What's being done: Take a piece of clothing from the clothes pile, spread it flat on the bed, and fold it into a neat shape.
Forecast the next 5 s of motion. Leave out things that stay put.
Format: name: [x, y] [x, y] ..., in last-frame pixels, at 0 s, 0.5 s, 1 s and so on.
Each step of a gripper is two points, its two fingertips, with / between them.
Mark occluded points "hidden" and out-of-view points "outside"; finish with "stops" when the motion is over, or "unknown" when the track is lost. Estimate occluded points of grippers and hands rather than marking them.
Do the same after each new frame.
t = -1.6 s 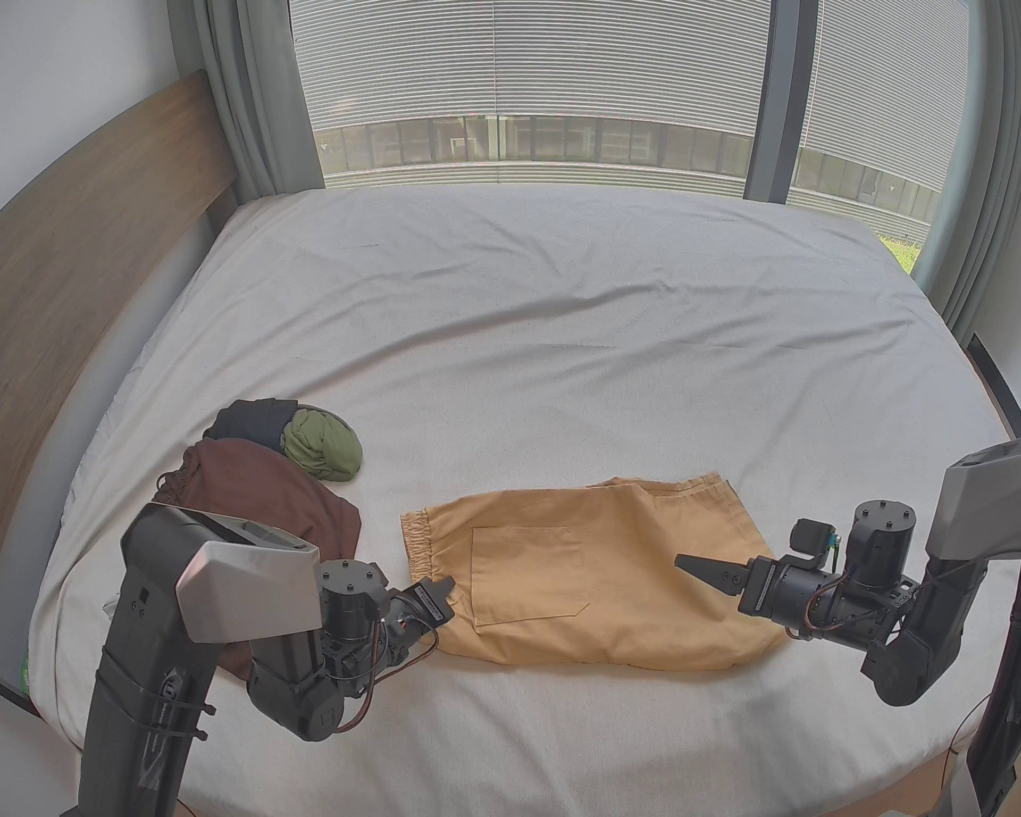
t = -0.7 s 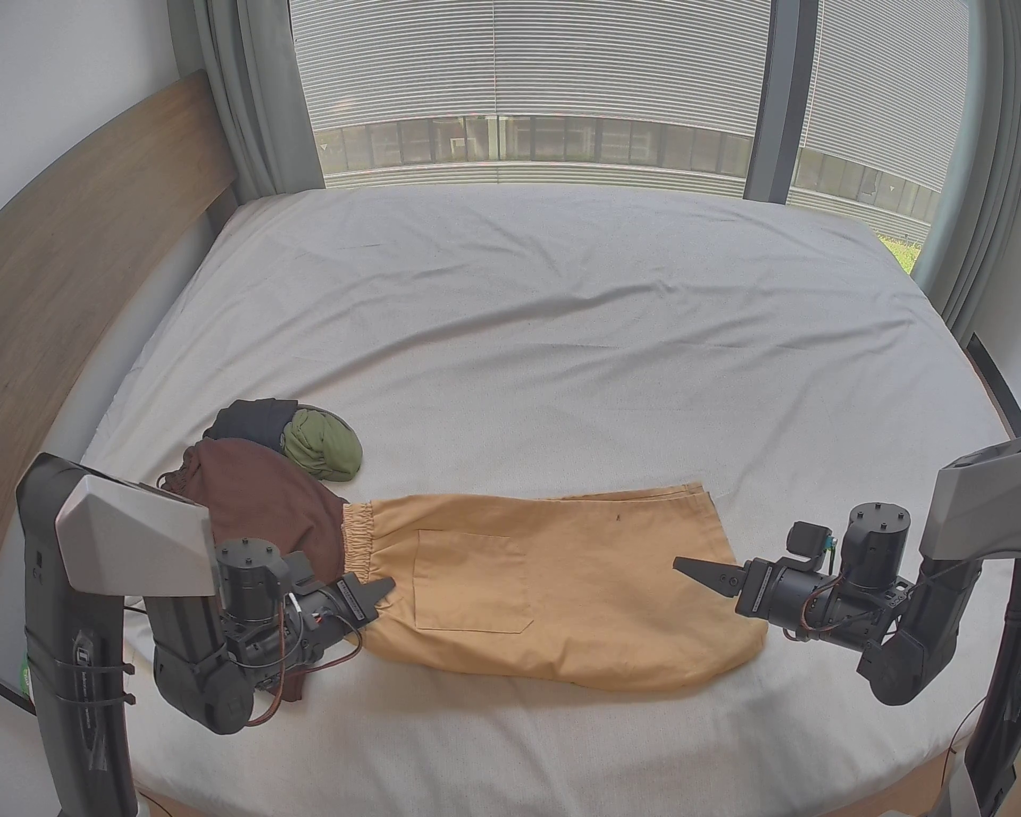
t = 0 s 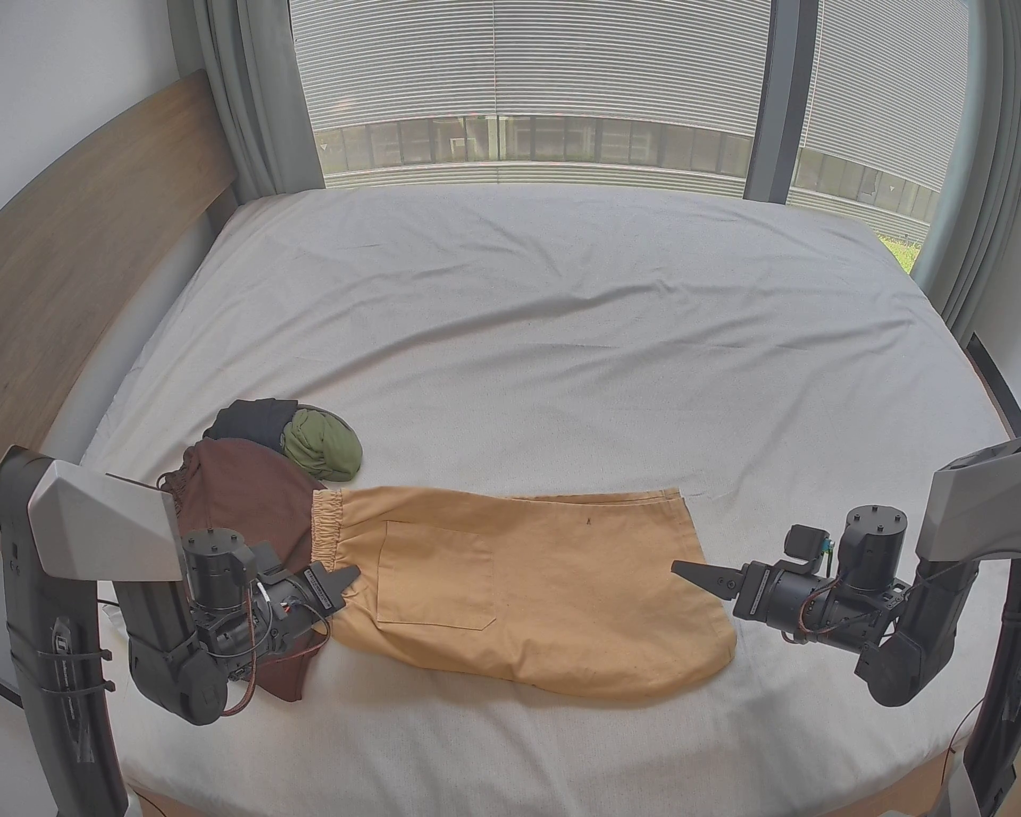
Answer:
tan pants: [534, 589] [553, 588] [571, 587] [596, 585] [613, 585] [623, 591] stops
robot's left gripper: [349, 571]/[355, 568] [384, 566]/[391, 563] [452, 548]/[459, 545] [511, 529]/[518, 526] [574, 524]/[582, 520] [623, 545]/[631, 542] [641, 557]/[650, 554] [618, 553]/[687, 531] [573, 545]/[644, 524] [467, 536]/[539, 520] [363, 505]/[421, 486]
robot's right gripper: [677, 561]/[716, 570] [678, 558]/[717, 567] [681, 555]/[720, 565] [692, 538]/[729, 552] [708, 517]/[743, 536] [722, 501]/[755, 523] [727, 497]/[759, 519] [728, 498]/[759, 521] [721, 516]/[754, 537] [716, 524]/[749, 545] [714, 534]/[749, 553]

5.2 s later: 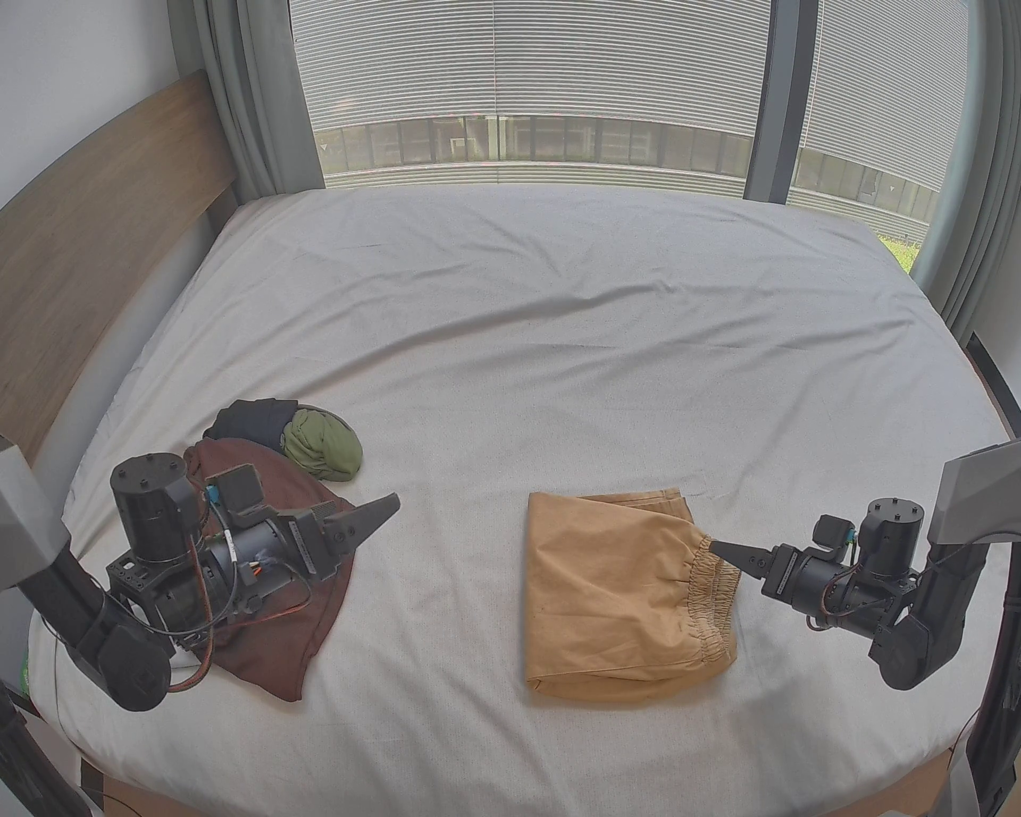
tan pants: [625, 598] [625, 598] [625, 598] [625, 598] [625, 598] [623, 597] [616, 596] [607, 587] [599, 553] [590, 502] [574, 442]
robot's left gripper: [335, 503]/[395, 498] [299, 545]/[364, 591] [303, 565]/[368, 610] [310, 574]/[373, 620] [309, 575]/[373, 621] [309, 575]/[373, 621] [306, 563]/[370, 606] [304, 559]/[369, 603] [307, 564]/[372, 608] stops
robot's right gripper: [714, 541]/[750, 558] [716, 590]/[758, 598] [711, 619]/[754, 627] [682, 627]/[726, 640] [659, 628]/[703, 641] [666, 632]/[694, 640] [666, 629]/[675, 632] [651, 595]/[659, 597] [648, 519]/[653, 521] [626, 445]/[632, 450] [610, 369]/[617, 377]

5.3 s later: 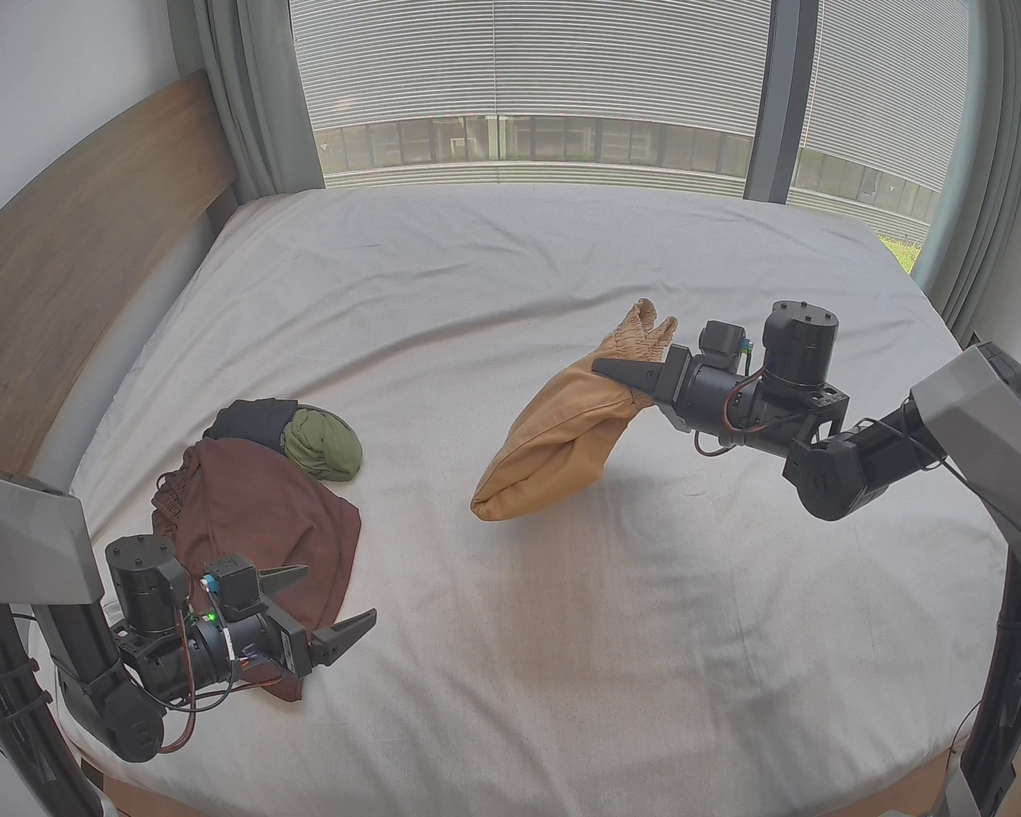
tan pants: [566, 420] [542, 391] [542, 458] [565, 475] [570, 480] stops
robot's left gripper: [308, 568]/[372, 612] [307, 569]/[371, 612] [309, 574]/[373, 617] [310, 575]/[374, 618] [310, 574]/[373, 617] [309, 571]/[373, 614] [309, 571]/[373, 613] [309, 572]/[373, 614] [309, 566]/[373, 606] [305, 503]/[370, 542] [262, 514]/[331, 582]
robot's right gripper: [597, 360]/[604, 367] [569, 331]/[576, 339] [576, 413]/[584, 419] [616, 484]/[624, 489] [615, 489]/[651, 508] [677, 434]/[711, 460] [614, 432]/[652, 453] [596, 490]/[638, 505] [610, 466]/[652, 484] [692, 422]/[738, 428] [851, 517]/[890, 486]

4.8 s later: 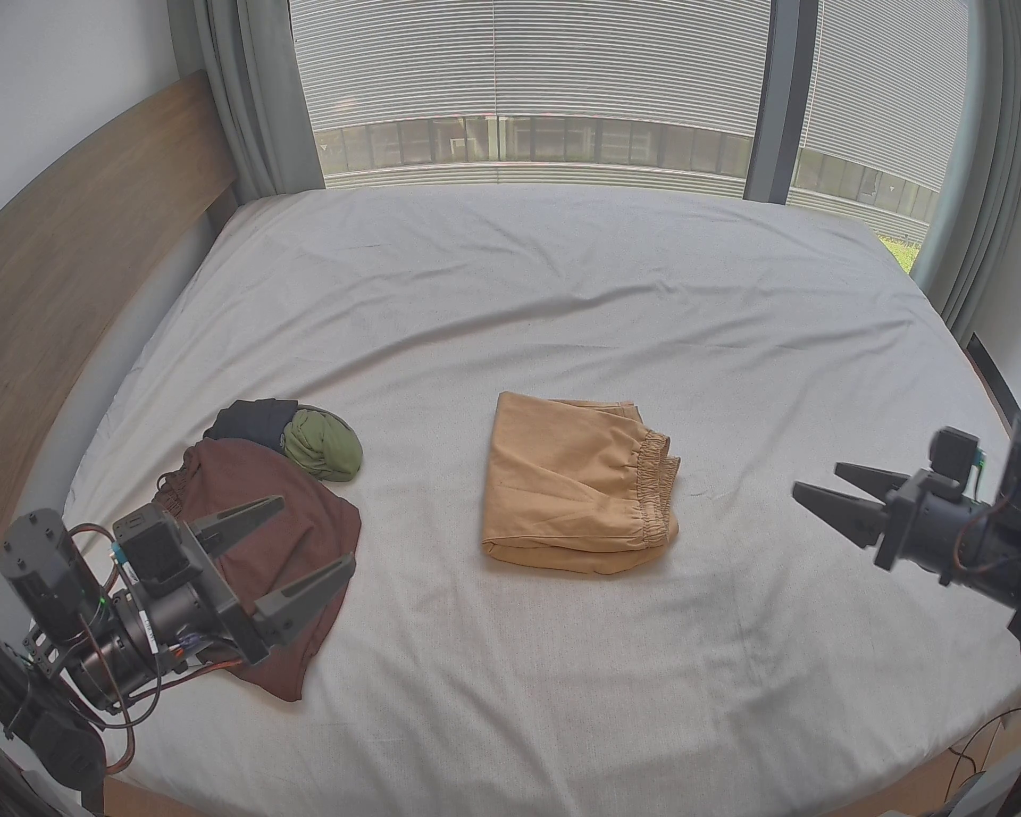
robot's left gripper: [281, 499]/[348, 556] [229, 531]/[299, 611] [153, 598]/[223, 700] [105, 692]/[182, 797] [64, 675]/[145, 758] [45, 673]/[124, 734] [38, 672]/[114, 723] [36, 672]/[111, 720] [45, 682]/[119, 726] stops
robot's right gripper: [797, 479]/[838, 460] [920, 548]/[954, 505] [966, 653]/[1001, 585] [968, 682]/[1012, 632] [978, 669]/outside [985, 659]/outside [987, 657]/outside [979, 666]/outside [966, 678]/[1019, 643] stops

